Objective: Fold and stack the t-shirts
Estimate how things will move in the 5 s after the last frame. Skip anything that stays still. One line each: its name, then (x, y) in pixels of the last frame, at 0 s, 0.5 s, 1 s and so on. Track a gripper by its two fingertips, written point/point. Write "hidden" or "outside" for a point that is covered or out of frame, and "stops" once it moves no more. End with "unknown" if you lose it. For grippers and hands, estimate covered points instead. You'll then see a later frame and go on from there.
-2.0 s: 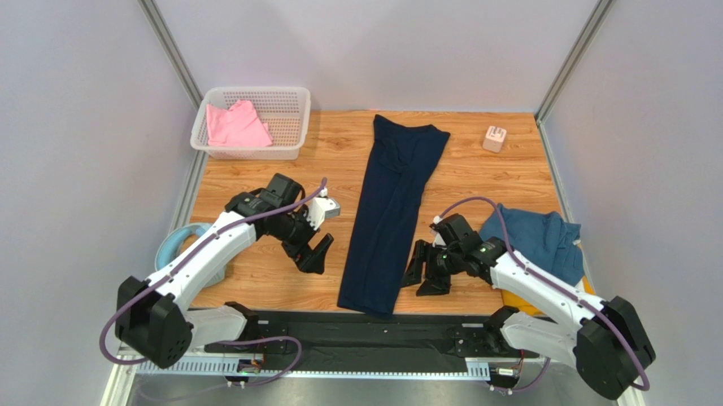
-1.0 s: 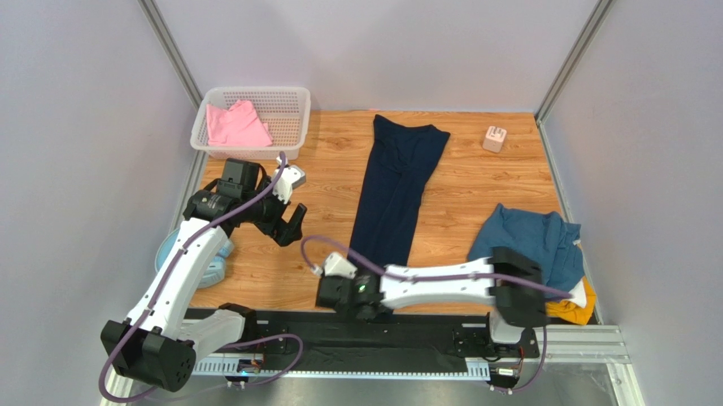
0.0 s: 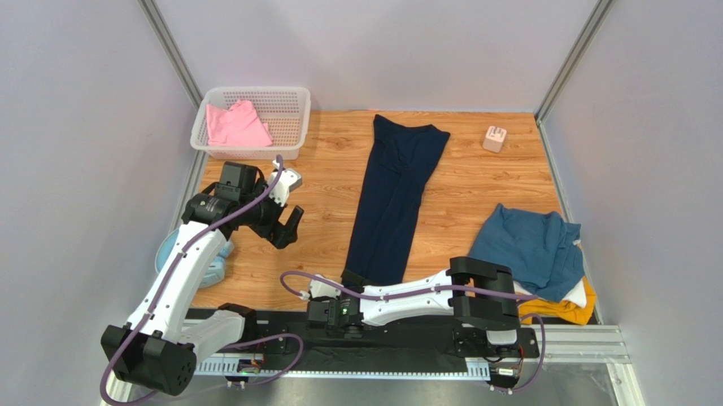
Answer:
robot's right gripper: (359, 315)/(373, 287) (363, 311)/(375, 289) (364, 310)/(373, 294) (368, 307)/(375, 296) (379, 291)/(379, 291) (379, 309)/(379, 309) (385, 248)/(385, 248) (391, 222)/(391, 222) (393, 207)/(398, 204) (396, 171)/(421, 162) (378, 225)/(400, 224)

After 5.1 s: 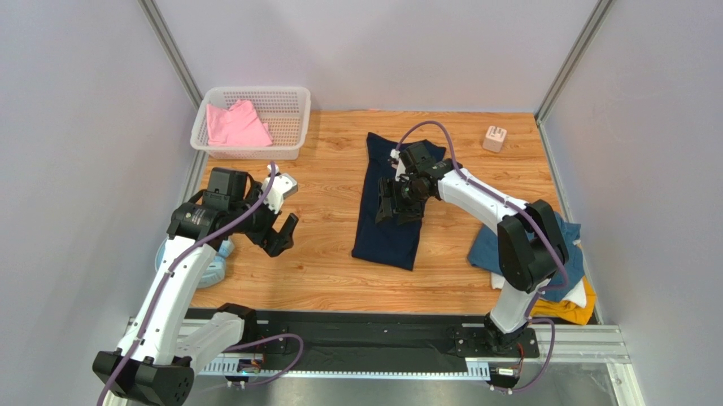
navy t-shirt: (394, 201) (389, 203) (389, 203) (389, 203) (389, 203) (389, 203) (389, 203) (387, 219) (379, 239) (372, 246) (368, 250)
robot's right gripper: (378, 221)/(398, 222) (372, 213)/(383, 224) (365, 215)/(388, 210) (379, 275)/(391, 251) (375, 266)/(384, 244) (373, 267)/(381, 248) (377, 261)/(377, 261) (373, 278)/(374, 278) (375, 307)/(375, 307) (383, 257)/(384, 256) (378, 233)/(378, 232)

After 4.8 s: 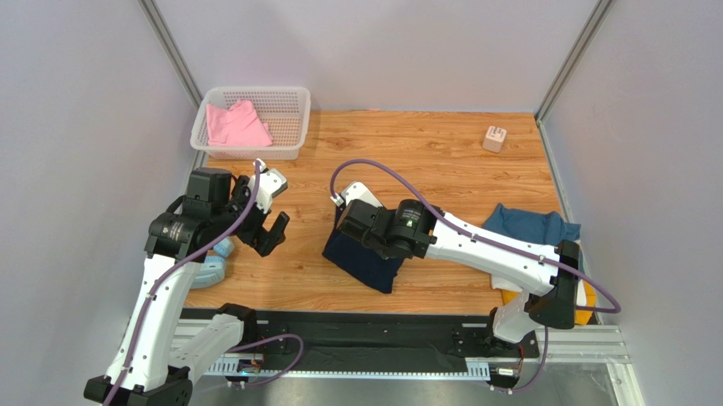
robot's left gripper: (260, 213)/(285, 238) (260, 213)/(284, 238) (260, 213)/(285, 238) (262, 220)/(285, 244) (274, 220)/(295, 244) (270, 218)/(292, 242) stops
robot's right gripper: (388, 237)/(388, 237) (367, 245)/(367, 245) (379, 225)/(379, 225) (384, 212)/(392, 209) (375, 197)/(389, 198) (356, 224)/(366, 232) (371, 233)/(380, 243) (346, 214)/(357, 220) (346, 228)/(358, 237) (400, 180)/(418, 196) (391, 190)/(409, 205)

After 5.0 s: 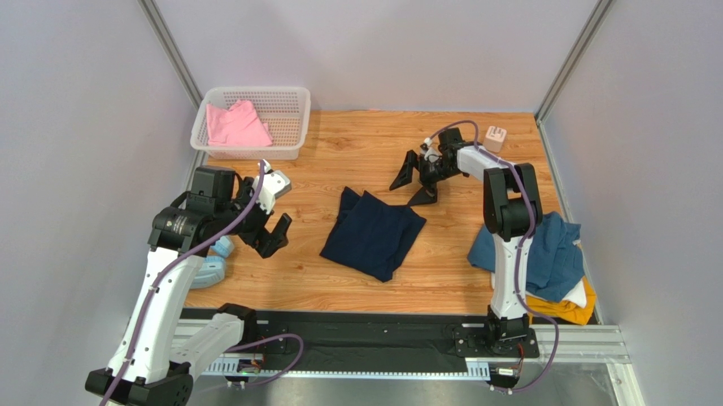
navy t-shirt: (372, 235) (358, 245) (346, 253) (352, 245) (407, 217) (467, 229) (492, 240) (501, 248) stops
robot's left gripper: (265, 217)/(288, 242) (264, 215)/(287, 240) (264, 215)/(287, 241) (262, 216)/(285, 242) (260, 216)/(284, 243) (258, 209)/(282, 237) (259, 206)/(282, 235) (260, 203)/(282, 232) (258, 204)/(281, 233) (255, 206)/(278, 235) (251, 209)/(275, 238)
robot's right gripper: (391, 190)/(409, 205) (369, 239)/(388, 252) (367, 251)/(381, 259) (372, 257)/(372, 257) (418, 207)/(418, 207) (471, 224)/(471, 224) (506, 240)/(506, 240) (520, 262)/(522, 269) (534, 204)/(545, 236) (499, 192)/(507, 225) (486, 214)/(496, 245)

